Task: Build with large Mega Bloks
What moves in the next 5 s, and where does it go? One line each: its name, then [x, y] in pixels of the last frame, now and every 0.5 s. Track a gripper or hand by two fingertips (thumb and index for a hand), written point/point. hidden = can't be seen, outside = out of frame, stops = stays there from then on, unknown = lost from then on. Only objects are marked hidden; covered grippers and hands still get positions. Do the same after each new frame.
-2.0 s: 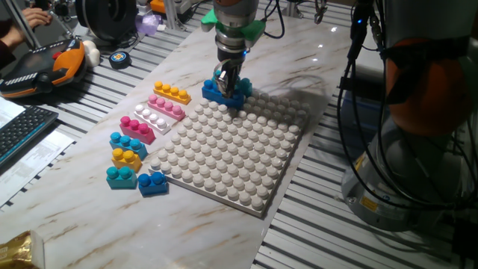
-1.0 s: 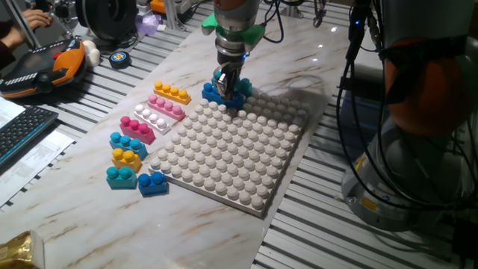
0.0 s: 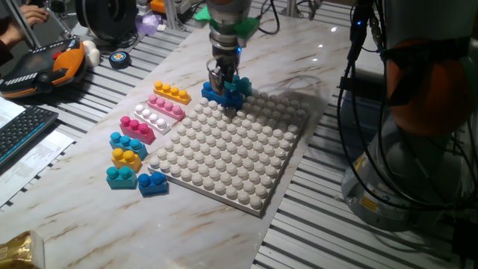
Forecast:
hand on the left: [22, 24]/[28, 26] [19, 22]/[25, 25] [18, 22]/[25, 25] [15, 17]/[22, 19] [15, 17]/[22, 19] [16, 19]/[23, 22] [16, 21]/[23, 25] stops
hand on the right: [43, 19]/[49, 16] [37, 18]/[43, 13] [35, 19]/[40, 14] [35, 14]/[41, 10] [35, 13]/[41, 9] [33, 14]/[39, 10] [32, 17]/[38, 12] stops
gripper: [221, 93]/[230, 83] [207, 88]/[217, 77] [199, 87]/[209, 77] [199, 88]/[210, 78] [198, 86]/[208, 76] [187, 86]/[196, 77] [178, 89]/[187, 80] [174, 94]/[183, 85] [174, 96]/[182, 87] [174, 96]/[182, 88] [175, 98]/[182, 91]

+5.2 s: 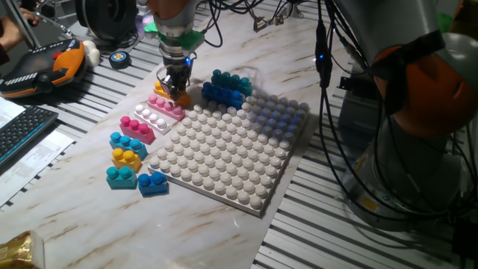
yellow four-stud block: [172, 93] [171, 92] [170, 90] [174, 84] [183, 82] [185, 82] [189, 83] [194, 86] [201, 96] [206, 102] [209, 105]
hand on the left: [16, 24]/[24, 28] [14, 21]/[21, 25] [11, 18]/[17, 22] [8, 13]/[15, 17] [8, 12]/[16, 16] [11, 15]/[18, 18] [13, 17]/[20, 20] [15, 18]/[21, 21] [17, 20]/[24, 22] stops
hand on the right: [32, 20]/[37, 16] [30, 19]/[36, 14] [29, 17]/[34, 13] [27, 13]/[33, 8] [31, 10]/[37, 5] [34, 10]/[40, 5] [35, 11]/[43, 6] [38, 12]/[45, 6] [43, 13]/[51, 8] [46, 15]/[54, 9] [48, 16]/[56, 10]
gripper: [176, 100]/[182, 93] [176, 97]/[181, 93] [176, 95]/[180, 90] [180, 90]/[184, 85] [190, 88]/[195, 83] [190, 88]/[195, 83] [197, 87]/[202, 83] [197, 91]/[202, 86] [207, 100]/[211, 95] [214, 106]/[218, 101] [219, 111]/[224, 106]

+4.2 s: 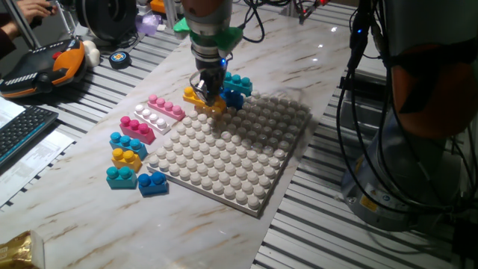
yellow four-stud block: [204, 100] [207, 103] [210, 106] [213, 108] [211, 111] stops
hand on the right: [45, 14]/[53, 8] [47, 16]/[55, 10] [49, 17]/[57, 11] [50, 18]/[59, 12] [50, 19]/[59, 13] [50, 19]/[59, 13] [50, 20]/[59, 14] [50, 19]/[58, 13] [48, 18]/[57, 12] [44, 15]/[52, 10] [36, 13]/[43, 9]
gripper: [211, 104]/[215, 99] [217, 109]/[221, 104] [220, 112]/[224, 107] [220, 114]/[224, 109] [219, 116]/[223, 111] [219, 117]/[223, 113] [218, 118]/[223, 113] [218, 117]/[222, 112] [214, 119]/[224, 108] [207, 113]/[217, 102] [187, 104]/[199, 93]

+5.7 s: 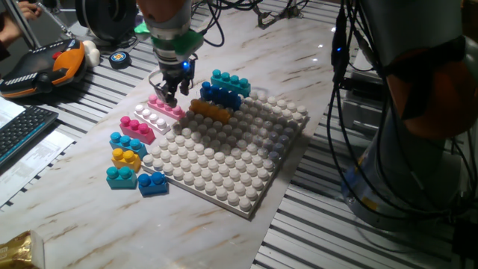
hand on the left: [15, 20]/[22, 24] [17, 22]/[24, 26] [17, 22]/[24, 25] [16, 20]/[24, 24] [17, 21]/[24, 24] [17, 21]/[25, 25] [17, 21]/[25, 25] [17, 21]/[24, 24] [15, 18]/[22, 21] [13, 15]/[20, 18] [11, 12]/[18, 15]
gripper: [173, 106]/[185, 95] [169, 108]/[181, 98] [170, 111]/[181, 101] [170, 111]/[180, 101] [166, 111]/[176, 100] [164, 111]/[175, 101] [164, 113]/[174, 103] [165, 113]/[173, 105] [166, 109]/[172, 103] [168, 105]/[174, 99] [173, 109]/[179, 103]

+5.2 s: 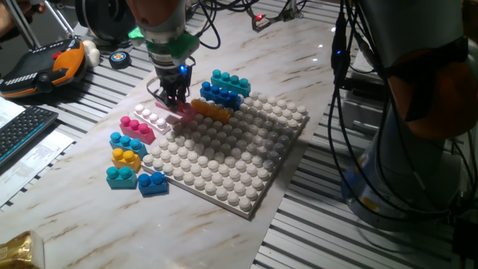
light pink four-stud block: [175, 108] [177, 110] [177, 110] [179, 112] [186, 116] [194, 121] [197, 124] stops
hand on the left: [10, 11]/[17, 14] [10, 12]/[18, 15] [12, 14]/[20, 17] [14, 16]/[21, 19] [15, 16]/[22, 19] [16, 17]/[23, 19] stops
hand on the right: [33, 7]/[40, 3] [33, 8]/[40, 4] [35, 10]/[42, 5] [37, 11]/[44, 6] [39, 12]/[46, 7] [40, 13]/[48, 8] [41, 14]/[49, 9] stops
gripper: [174, 110]/[180, 104] [177, 113]/[184, 107] [177, 113]/[183, 107] [180, 113]/[185, 107] [191, 118]/[197, 112] [196, 122]/[202, 116] [198, 126]/[204, 119] [199, 128]/[205, 121] stops

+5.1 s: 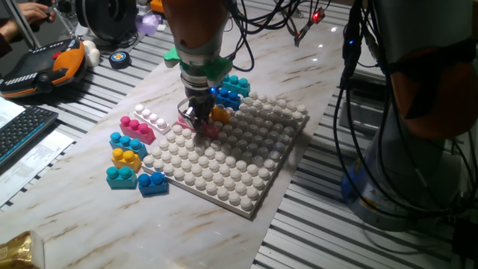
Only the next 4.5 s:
hand on the right: [43, 17]/[50, 12] [43, 17]/[50, 12] [43, 17]/[50, 12] [42, 16]/[49, 11] [39, 14]/[46, 9] [33, 12]/[40, 7] stops
gripper: [199, 131]/[205, 125] [199, 132]/[204, 125] [198, 132]/[204, 126] [197, 131]/[204, 123] [190, 126]/[200, 116] [173, 118]/[184, 108] [164, 118]/[176, 108] [161, 119]/[173, 110] stops

